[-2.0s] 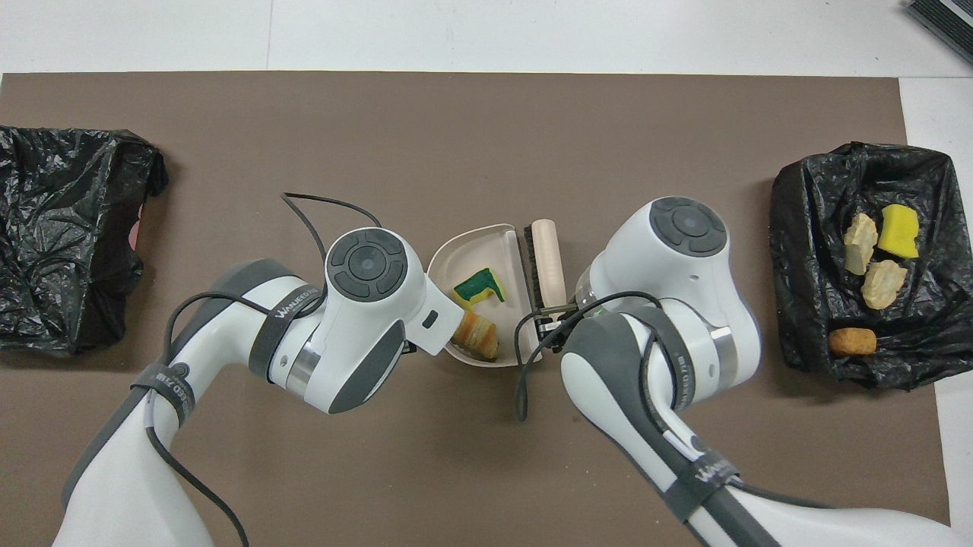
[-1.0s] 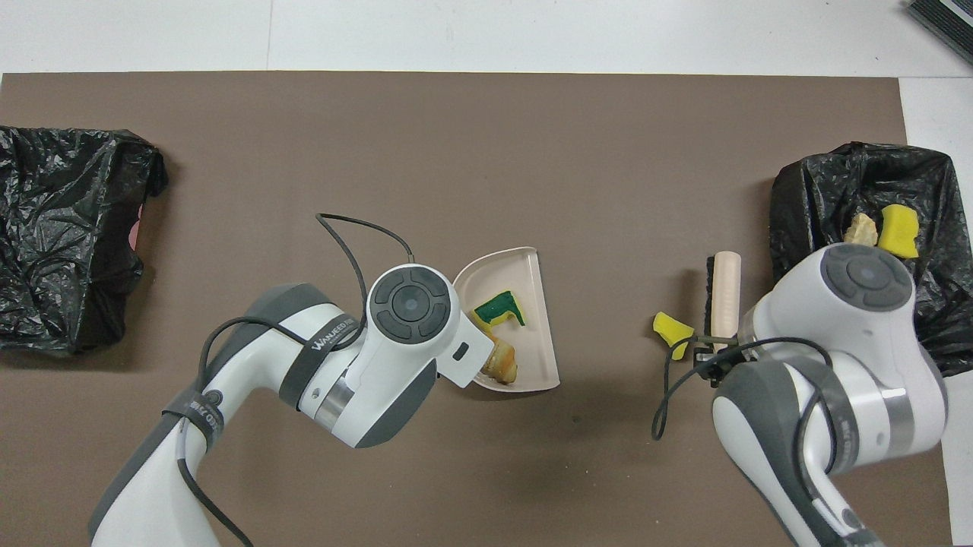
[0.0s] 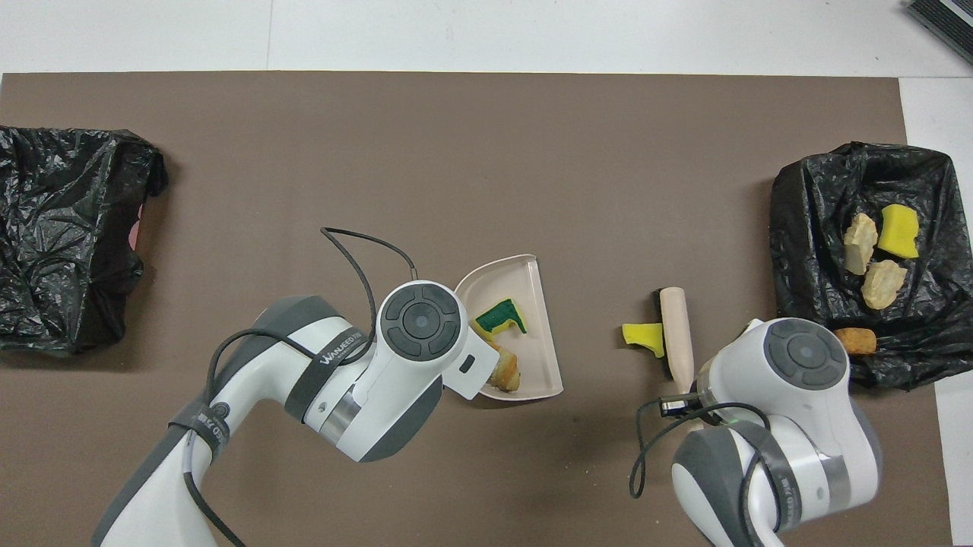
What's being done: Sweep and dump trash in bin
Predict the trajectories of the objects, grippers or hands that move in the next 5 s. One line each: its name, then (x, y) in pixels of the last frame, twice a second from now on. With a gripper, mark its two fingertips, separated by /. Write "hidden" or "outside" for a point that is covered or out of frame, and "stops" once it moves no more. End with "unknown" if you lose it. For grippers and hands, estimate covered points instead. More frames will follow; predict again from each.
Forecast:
beige dustpan: (493, 331) (484, 334) (462, 325) (456, 322) (456, 322) (456, 322) (443, 315) (395, 287) (279, 234) (141, 203) (19, 198)
beige hand brush: (684, 374) (562, 361) (585, 366) (584, 365) (553, 369) (523, 363) (528, 365) (522, 385) (479, 432) (461, 446) (461, 444)
yellow-green sponge piece: (500, 319) (477, 323) (456, 316) (450, 315) (450, 315) (450, 315) (437, 307) (391, 280) (276, 231) (139, 200) (10, 195)
yellow-green sponge piece: (645, 337) (523, 329) (543, 333) (540, 334) (508, 342) (493, 347) (482, 346) (438, 327) (331, 276) (190, 253) (51, 254)
toy bread roll: (497, 366) (490, 369) (466, 357) (461, 356) (461, 356) (461, 356) (446, 347) (399, 321) (290, 275) (147, 249) (9, 248)
robot's left gripper: (423, 355)/(420, 336) (416, 356)/(413, 337) (396, 344)/(393, 326) (392, 341)/(389, 323) (392, 341)/(389, 323) (391, 341)/(388, 323) (385, 337)/(381, 318) (335, 303)/(333, 284) (191, 257)/(185, 236) (29, 244)/(24, 222) outside
robot's right gripper: (632, 398)/(617, 401) (562, 396)/(548, 399) (604, 402)/(589, 405) (596, 402)/(581, 405) (547, 415)/(532, 418) (541, 411)/(525, 414) (536, 410)/(519, 413) (545, 436)/(527, 439) (483, 485)/(466, 486) (476, 483)/(454, 485) (504, 456)/(441, 459)

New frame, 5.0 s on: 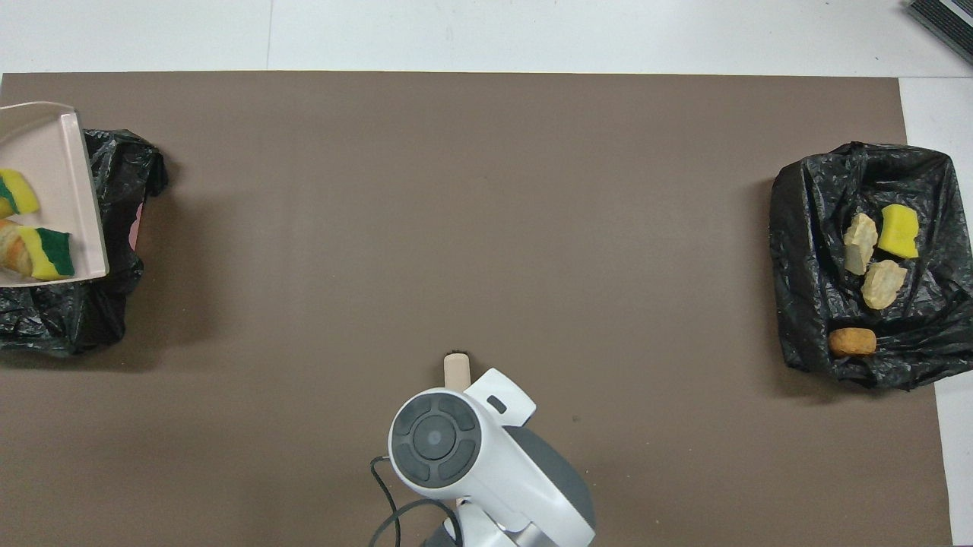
beige dustpan: (15, 198) (1, 202) (0, 219) (0, 216) hidden hidden hidden (38, 191) (158, 176) (314, 164) (367, 167)
yellow-green sponge piece: (6, 195) hidden hidden hidden hidden (0, 204) (29, 198) (52, 195) (52, 195) hidden hidden
yellow-green sponge piece: (47, 254) (18, 255) (2, 270) (40, 276) (45, 278) (52, 280) (52, 280) (52, 280) (52, 280) (52, 280) hidden
robot's left gripper: outside outside outside outside outside outside outside outside (139, 211)/(127, 192) (296, 226)/(279, 216) (387, 227)/(367, 226)
robot's right gripper: (506, 454)/(443, 457) (597, 382)/(524, 390) (764, 305)/(690, 324) (896, 281)/(814, 293) (943, 280)/(858, 282) (934, 280)/(850, 282) stops

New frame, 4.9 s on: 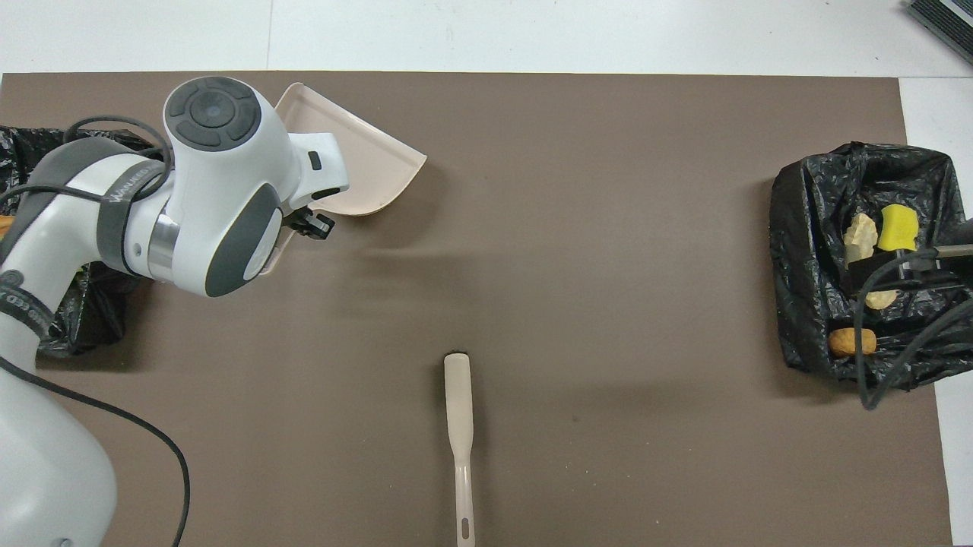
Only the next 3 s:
beige dustpan: (338, 161) (408, 176) (427, 190) (441, 202) stops
robot's left gripper: (368, 226)/(348, 223) (422, 241)/(403, 241) (447, 251)/(429, 251) (461, 243)/(414, 242) (372, 207)/(311, 203) (208, 227)/(131, 215) (126, 274)/(36, 265)

